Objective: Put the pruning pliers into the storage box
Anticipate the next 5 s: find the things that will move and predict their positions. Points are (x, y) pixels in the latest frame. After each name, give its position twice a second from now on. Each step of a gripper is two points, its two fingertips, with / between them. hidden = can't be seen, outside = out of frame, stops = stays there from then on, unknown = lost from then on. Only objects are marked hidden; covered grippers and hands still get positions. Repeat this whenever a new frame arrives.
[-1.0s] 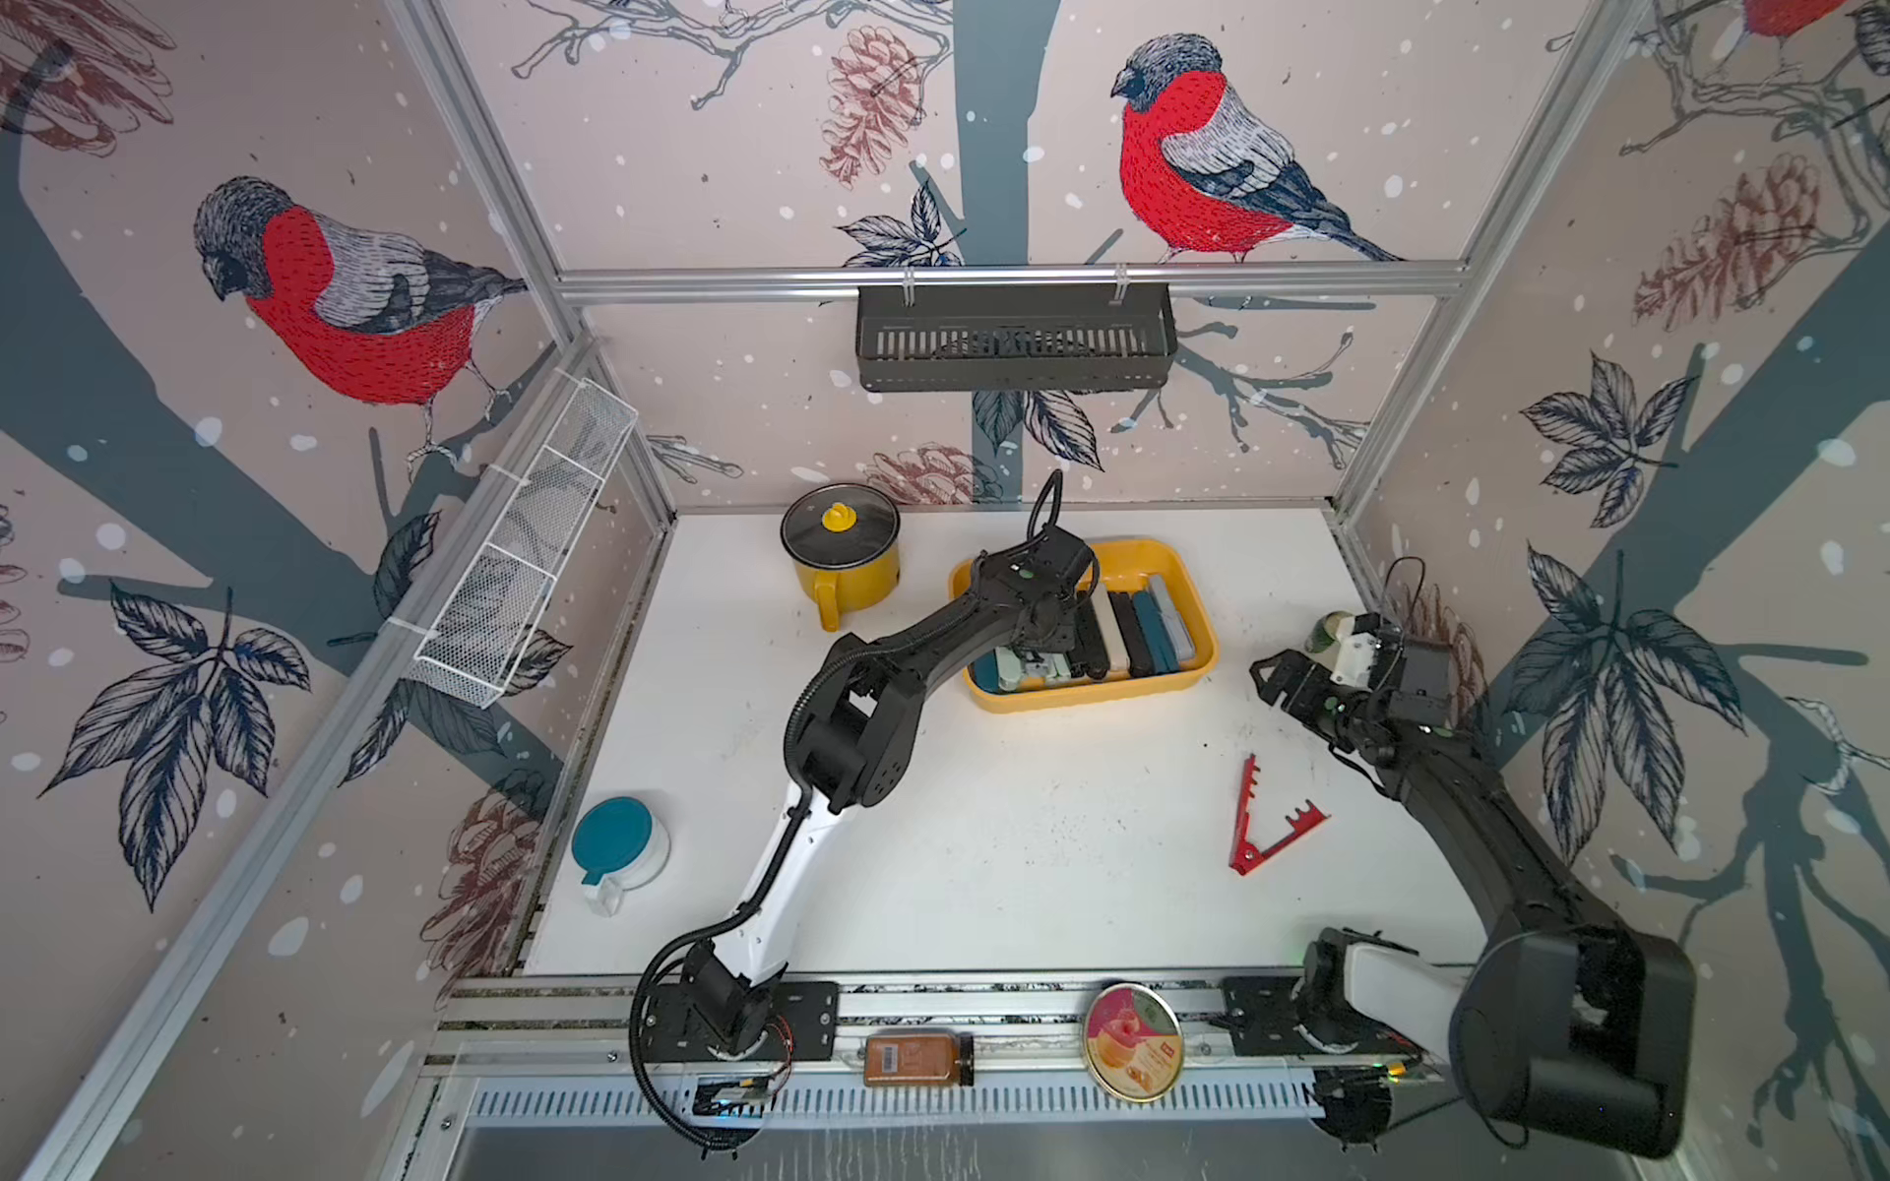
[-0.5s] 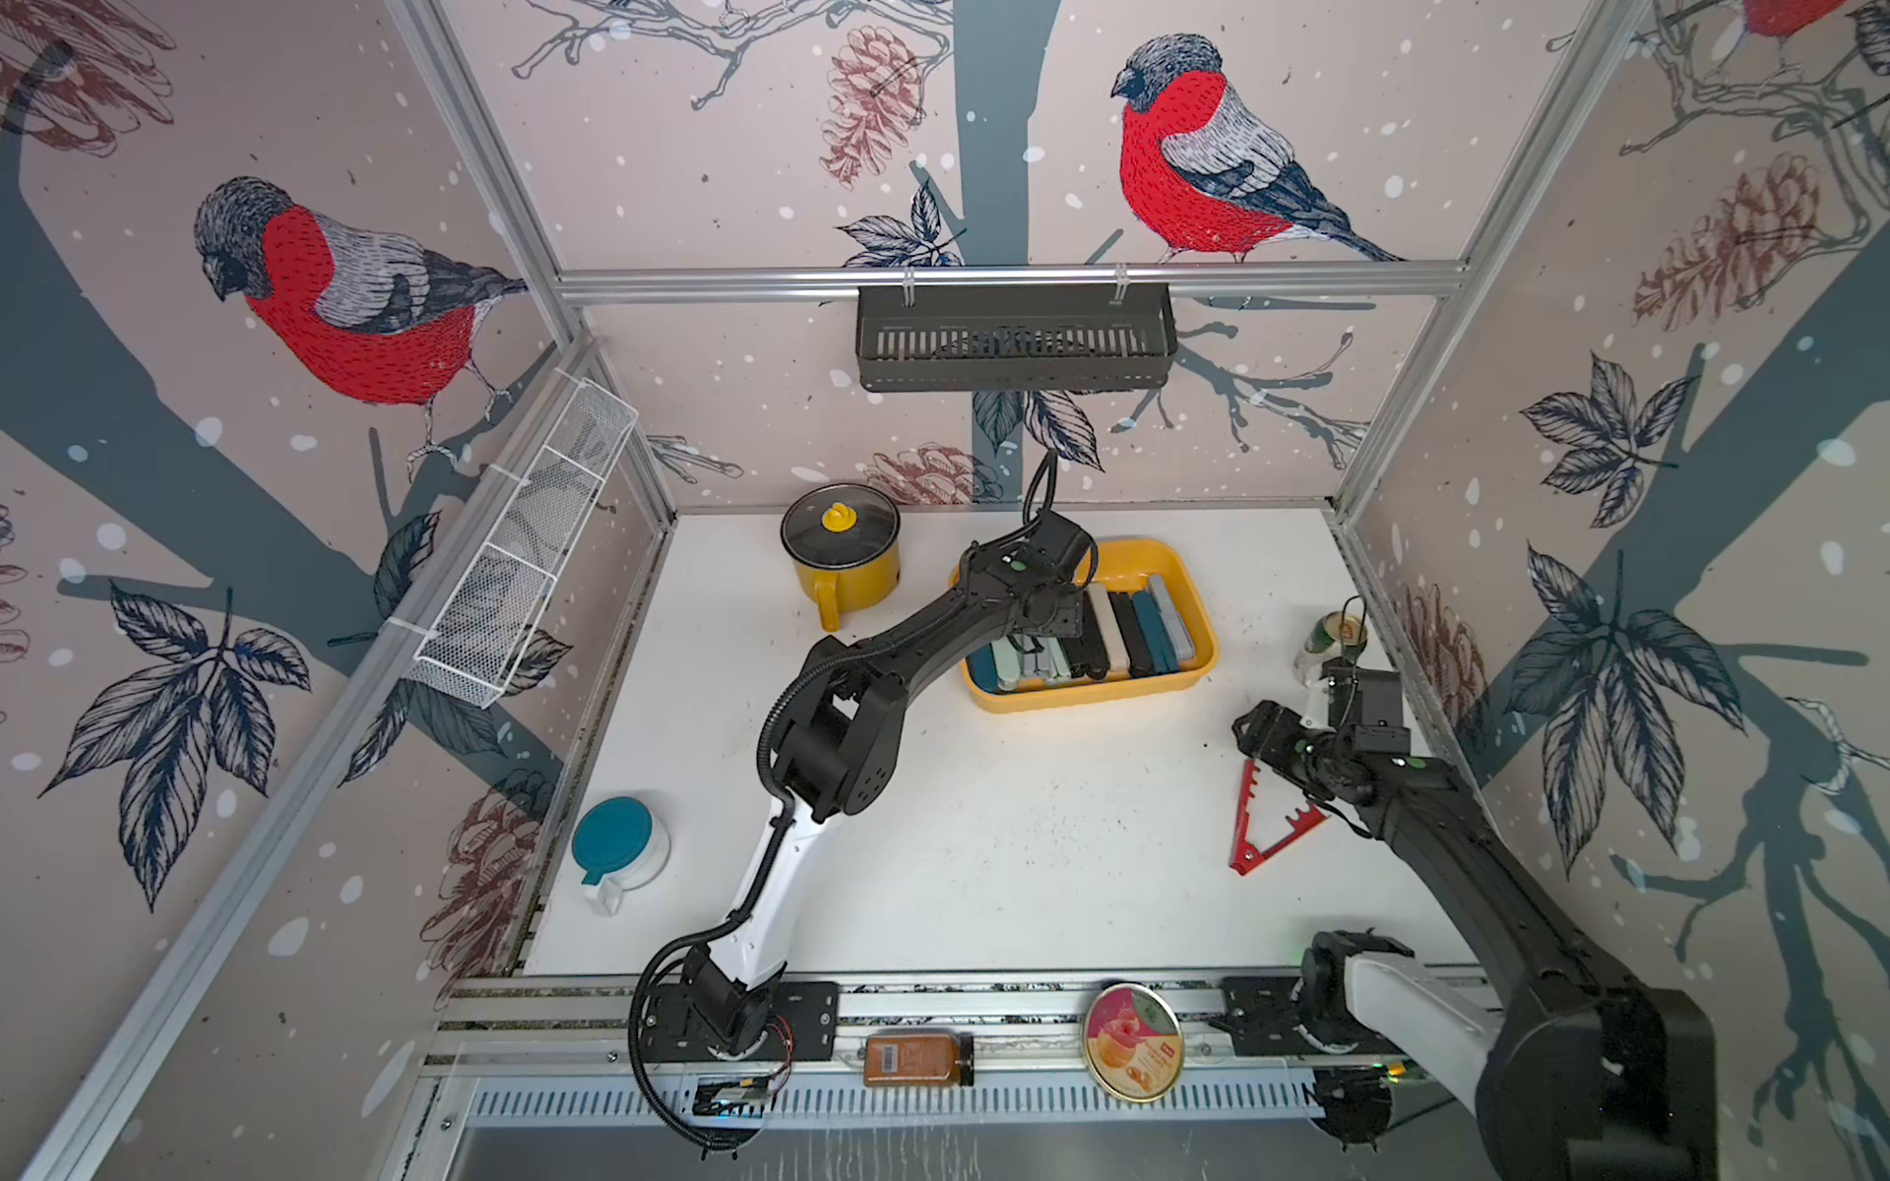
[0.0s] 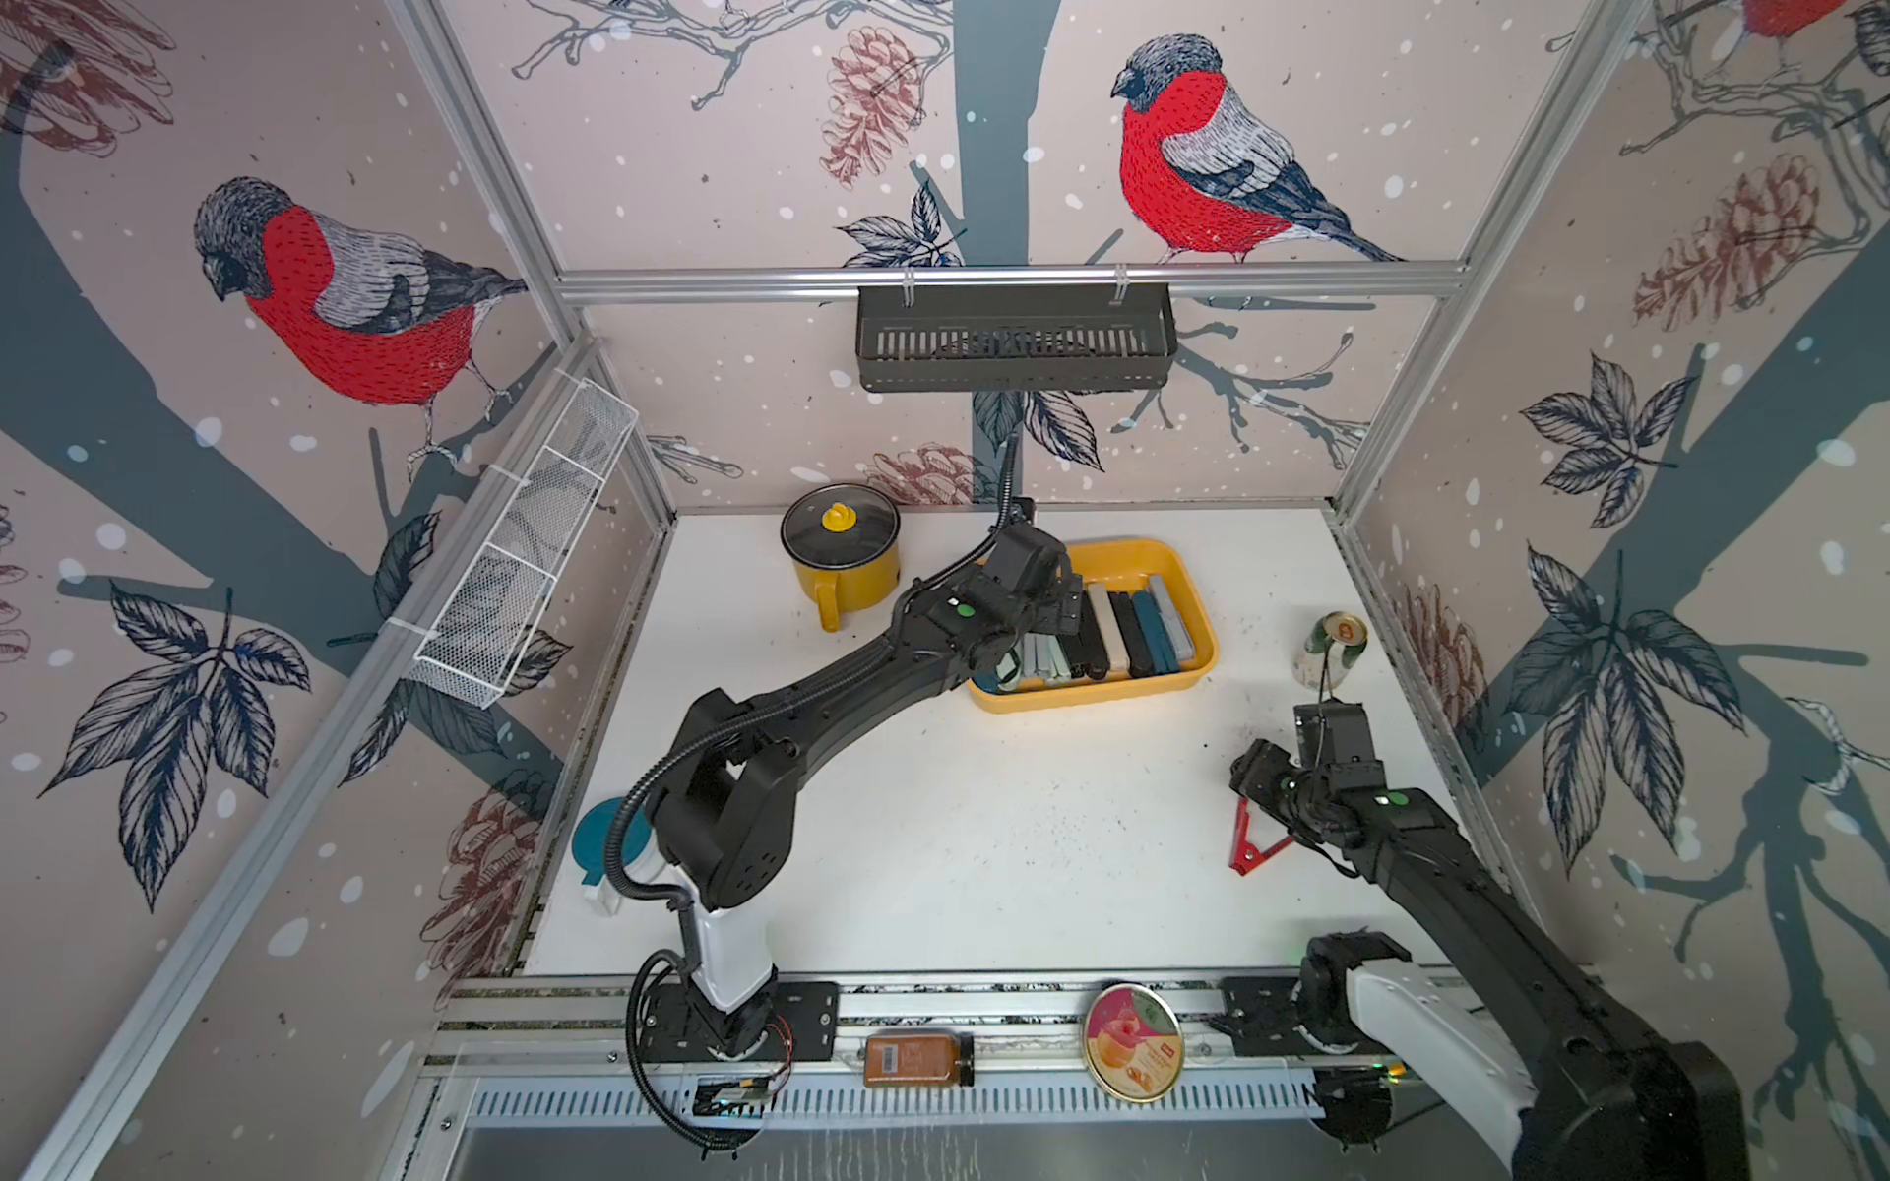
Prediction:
red pruning pliers: (1267, 821) (1266, 807) (1265, 793) (1266, 749) (1200, 648) (1125, 629) stops
robot's left gripper: (995, 580)/(1069, 588) (895, 590)/(973, 589) (823, 617)/(902, 604) (784, 640)/(859, 618) (736, 709)/(810, 678) (720, 730)/(793, 695) (720, 734)/(792, 699) (719, 741)/(792, 706) (695, 747)/(770, 709) (692, 725)/(766, 698) (718, 660)/(791, 646)
robot's right gripper: (1235, 767)/(1277, 796) (1234, 794)/(1264, 814) (1244, 788)/(1250, 791) (1262, 707)/(1268, 710) (1161, 598)/(1167, 599) (1095, 601)/(1100, 599) (1081, 624)/(1086, 622) (1071, 628)/(1098, 619) (1150, 628)/(1222, 617) (1228, 683)/(1303, 686) (1247, 652)/(1323, 663)

